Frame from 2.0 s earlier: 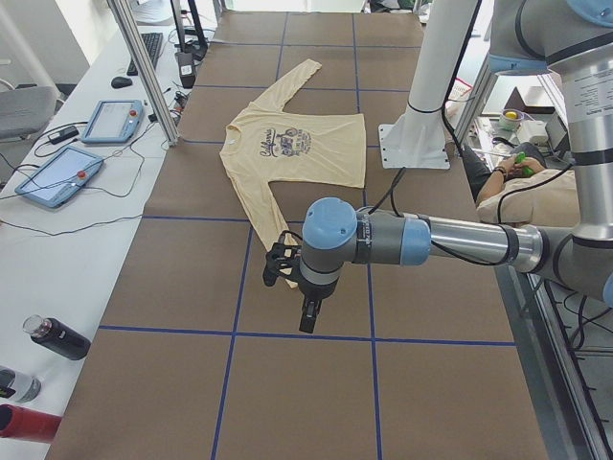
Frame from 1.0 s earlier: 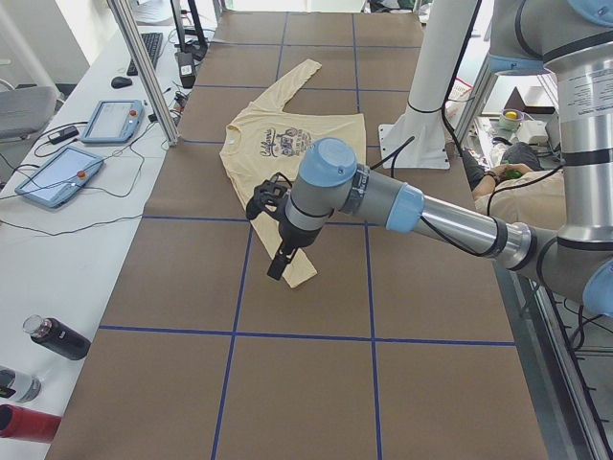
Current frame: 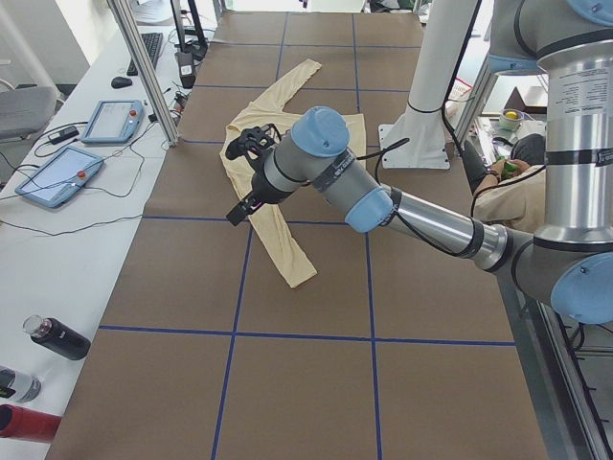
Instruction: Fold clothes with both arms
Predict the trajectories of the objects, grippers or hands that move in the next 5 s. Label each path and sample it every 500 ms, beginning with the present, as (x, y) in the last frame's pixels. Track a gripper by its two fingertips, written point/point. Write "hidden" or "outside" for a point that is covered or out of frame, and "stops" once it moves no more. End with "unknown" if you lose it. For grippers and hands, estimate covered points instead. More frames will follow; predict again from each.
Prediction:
robot's left gripper: (233, 221)/(260, 200) (239, 223)/(266, 202) (244, 227)/(270, 206) (245, 228)/(271, 207) stops
robot's right gripper: (305, 5)/outside (302, 39)/(300, 32) (304, 54)/(302, 46) (306, 60)/(304, 53) (308, 62)/(307, 56) stops

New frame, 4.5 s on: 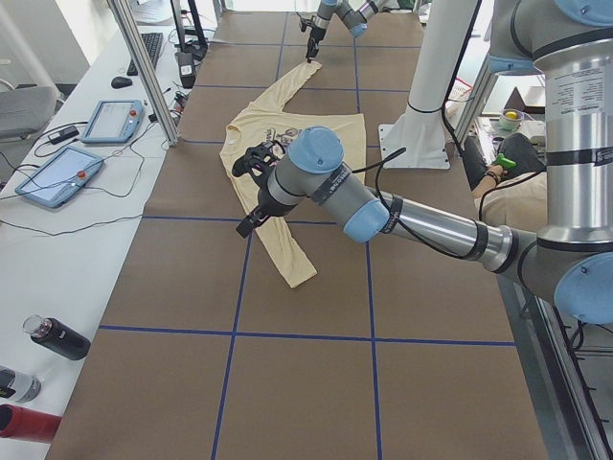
robot's right gripper: (309, 63)/(307, 58) (309, 63)/(307, 59) (308, 61)/(308, 60) (305, 57)/(305, 57) (290, 44)/(290, 43) (269, 56)/(269, 56) (251, 98)/(251, 98) (252, 134)/(253, 134) (257, 147)/(257, 147) (253, 149)/(255, 142) (244, 127)/(251, 113)

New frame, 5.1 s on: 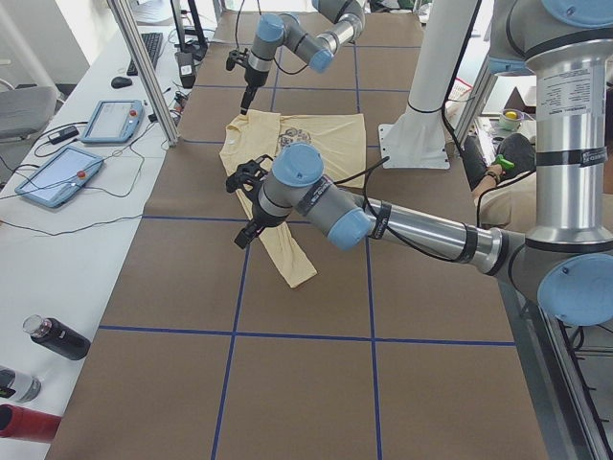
robot's left gripper: (244, 242)/(269, 220) (243, 247)/(261, 224) (252, 266)/(267, 243) (265, 280)/(278, 256) (279, 286)/(287, 264) (288, 285)/(293, 268) (289, 287)/(294, 271) (289, 286)/(293, 273) (291, 275)/(291, 275) (286, 240)/(286, 240) (266, 168)/(266, 168)
robot's right gripper: (244, 120)/(250, 106) (264, 78)/(266, 66) (285, 46)/(283, 35) (294, 27)/(290, 18) stops

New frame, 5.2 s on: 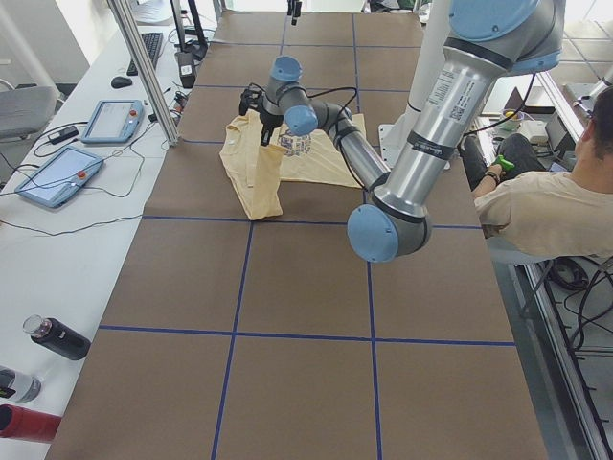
robot's left gripper: (263, 142)/(263, 142) (256, 105)/(256, 105) (255, 94)/(255, 93) (259, 99)/(259, 99) (262, 102)/(261, 96) (269, 109)/(267, 91) (291, 131)/(294, 112) (312, 157)/(316, 138) (342, 180)/(344, 160) (353, 186)/(353, 168) (355, 188)/(355, 175)
robot's right gripper: (293, 26)/(289, 17) (293, 26)/(289, 17) (293, 26)/(289, 18) (293, 27)/(289, 18) (292, 27)/(289, 18) (290, 28)/(288, 20) (299, 45)/(300, 38) (327, 73)/(328, 65) (339, 83)/(339, 74) stops

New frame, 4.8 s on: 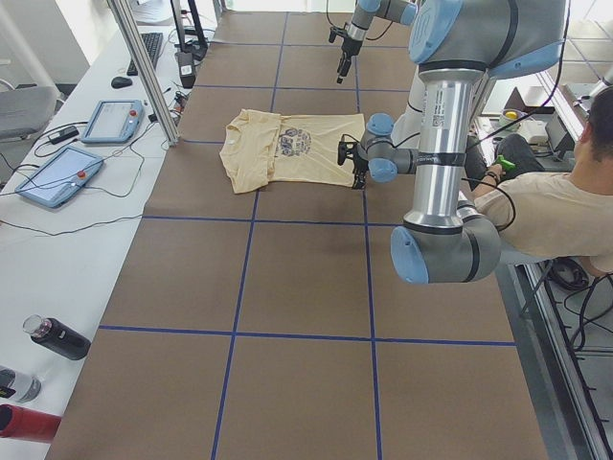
robot's left gripper: (354, 188)/(354, 172) (356, 189)/(357, 176) (360, 188)/(360, 178) (362, 186)/(363, 179) (363, 177)/(363, 176) stops
robot's right gripper: (339, 83)/(339, 74) (339, 83)/(339, 74) (338, 83)/(339, 73) (338, 83)/(339, 74) (341, 87)/(341, 77) (350, 104)/(350, 94) (357, 113)/(357, 107) (359, 114)/(359, 109) (360, 116)/(360, 111) stops

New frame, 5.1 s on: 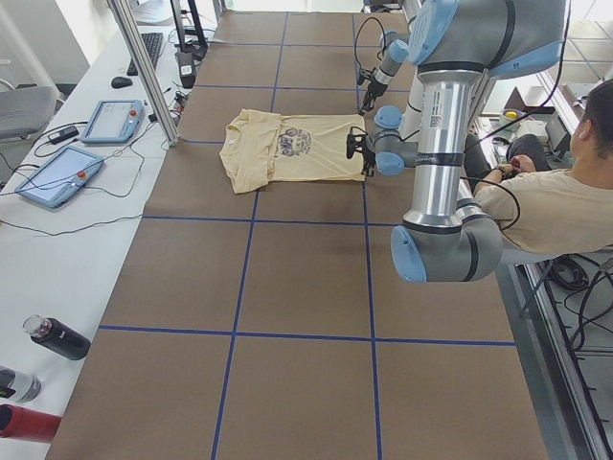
yellow long-sleeve shirt: (290, 149) (293, 145) (303, 141) (325, 138) (319, 144) (308, 145) (302, 146) stops
robot's left gripper: (364, 173)/(364, 173) (365, 167)/(365, 167) (379, 138)/(379, 138) (393, 123)/(393, 123) (369, 133)/(369, 132) (326, 136)/(325, 135) (298, 143)/(298, 143) (283, 161)/(283, 160) (276, 171)/(276, 171) (273, 169)/(273, 169) (271, 170)/(271, 169)
robot's right gripper: (361, 115)/(361, 115) (358, 108)/(358, 108) (366, 86)/(366, 86) (383, 65)/(383, 65) (355, 82)/(355, 82) (319, 79)/(319, 79) (293, 86)/(293, 86) (281, 96)/(281, 96) (277, 105)/(277, 105) stops

